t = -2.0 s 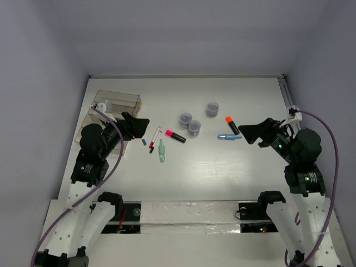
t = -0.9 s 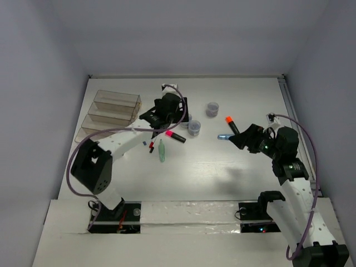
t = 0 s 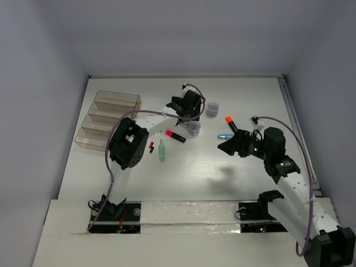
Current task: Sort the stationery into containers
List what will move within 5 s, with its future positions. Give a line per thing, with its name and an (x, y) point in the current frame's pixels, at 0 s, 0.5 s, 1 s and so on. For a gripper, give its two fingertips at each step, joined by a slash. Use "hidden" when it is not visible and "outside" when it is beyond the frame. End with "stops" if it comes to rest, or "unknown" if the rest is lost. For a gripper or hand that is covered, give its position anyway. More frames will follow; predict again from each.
small clear jar of blue clips: (185, 120) (185, 120) hidden hidden hidden hidden hidden (107, 98) stops
left gripper: (178, 116)/(196, 121) (180, 117)/(191, 122) (141, 92)/(154, 96) (112, 86)/(125, 88) (102, 92)/(115, 94) (102, 93)/(114, 95) (101, 95)/(113, 96) (94, 92)/(114, 92) (139, 86)/(161, 88) (177, 124)/(198, 130) (177, 122)/(194, 131)
right gripper: (231, 155)/(217, 146) (231, 156)/(216, 146) (229, 158)/(214, 149) (228, 159)/(213, 150) (227, 160)/(213, 151) (227, 160)/(212, 152) (226, 161)/(212, 152) (226, 160)/(212, 152) (230, 151)/(217, 140) (236, 145)/(226, 131) (237, 149)/(227, 134)

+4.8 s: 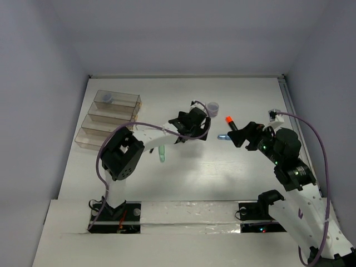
small clear jar of blue clips: hidden hidden hidden hidden (120, 91) (120, 95) (120, 99) (120, 100) hidden (120, 100) (120, 100)
left gripper: (187, 129)/(205, 139) (162, 111)/(179, 119) (137, 94)/(152, 99) (112, 77)/(126, 78) (113, 89)/(126, 91) (113, 94)/(126, 95) (111, 96)/(127, 97) (123, 91)/(144, 93) (169, 91)/(189, 95) (202, 103)/(220, 107) (204, 107)/(222, 111)
right gripper: (238, 147)/(228, 133) (236, 150)/(226, 137) (235, 153)/(225, 140) (234, 156)/(223, 144) (232, 154)/(221, 143) (232, 153)/(220, 143) (231, 153)/(220, 142) (233, 151)/(222, 138) (238, 147)/(229, 133) stops

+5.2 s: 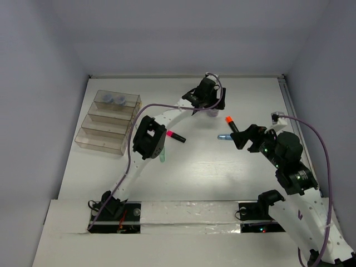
small clear jar of purple clips: (212, 109) (212, 109) (209, 106) hidden (120, 96) (128, 98) (129, 100) (130, 102) hidden (130, 102) (130, 102)
left gripper: (205, 106)/(223, 110) (207, 108)/(219, 113) (197, 101)/(210, 106) (122, 74)/(136, 76) (114, 95)/(127, 94) (122, 97)/(134, 97) (123, 100)/(136, 99) (121, 100)/(139, 98) (128, 91)/(135, 103) (113, 110)/(127, 120) (103, 131)/(126, 133)
right gripper: (239, 149)/(230, 134) (239, 149)/(230, 134) (239, 150)/(230, 135) (238, 153)/(228, 138) (236, 155)/(226, 141) (235, 155)/(225, 141) (235, 155)/(224, 141) (233, 154)/(221, 141) (213, 150)/(202, 142) (188, 146)/(181, 136) (179, 138)/(179, 132)

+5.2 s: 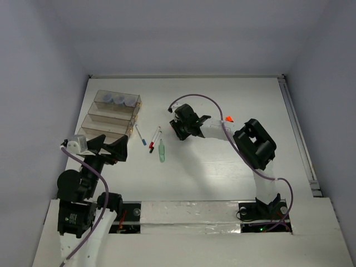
black highlighter with pink cap: (178, 133) (175, 128) (155, 121) (135, 113) (122, 109) (123, 111) (120, 120) (120, 120) hidden hidden hidden
black highlighter with orange cap: (233, 125) (233, 125) (233, 125) (233, 125) (233, 125) (233, 125) (233, 125) (233, 125) (233, 125) (232, 124) (222, 116)
left gripper: (105, 135)/(127, 136) (95, 130)/(118, 128) (91, 126)/(114, 123) (88, 123)/(110, 119) (85, 121)/(107, 116) (85, 121)/(107, 116) (85, 121)/(107, 116) (105, 119)/(118, 123) (136, 112)/(140, 127) (119, 113)/(140, 114) (118, 113)/(139, 115)
right gripper: (177, 135)/(180, 132) (174, 130)/(177, 127) (154, 124)/(157, 121) (134, 118)/(138, 114) (121, 114)/(125, 110) (121, 115)/(125, 111) (133, 123)/(125, 116) (215, 101)/(208, 93) (244, 119)/(237, 113) (235, 128)/(233, 122) (220, 118)/(225, 115)

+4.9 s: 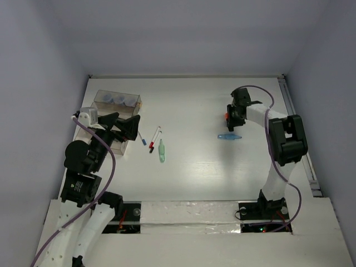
black highlighter with orange cap: (229, 122) (194, 105) (179, 118) (180, 124) (181, 126) (175, 122) (156, 110) (119, 105) (109, 109) (110, 112) (111, 112)
left gripper: (118, 113)/(140, 115) (121, 109)/(141, 113) (143, 108)/(158, 115) (170, 117)/(178, 121) (177, 120)/(182, 123) (173, 119)/(178, 121) (155, 106)/(160, 108) (116, 103)/(119, 106) (106, 107)/(110, 109) (105, 107)/(113, 102) (112, 99)/(118, 103)
right gripper: (228, 123)/(232, 121) (193, 108)/(197, 106) (179, 123)/(183, 120) (180, 130)/(184, 128) (182, 133)/(185, 129) (184, 139)/(181, 129) (194, 148)/(183, 141) (202, 160)/(189, 151) (203, 161)/(188, 152) (201, 159)/(187, 152) (187, 153)/(177, 147)

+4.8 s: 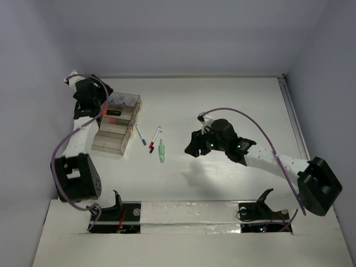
white pen with black cap: (156, 142) (156, 142) (156, 141) (156, 141) (155, 139) (138, 128) (117, 118) (117, 121) hidden hidden hidden
green correction tape pen: (162, 151) (162, 151) (162, 151) (168, 150) (173, 150) stops
left gripper: (101, 95)/(113, 90) (132, 106)/(128, 129) (117, 124)/(135, 129) (114, 128)/(135, 129) (112, 129)/(134, 129) (110, 129)/(132, 129) stops
right gripper: (196, 157)/(185, 151) (167, 146)/(161, 141) (160, 142)/(155, 139) (158, 140)/(154, 138) (155, 136)/(153, 134) (136, 123)/(134, 120) (113, 114)/(111, 110) (114, 116)/(112, 112) (120, 127)/(114, 121) (138, 130)/(131, 123) (152, 138)/(147, 129)

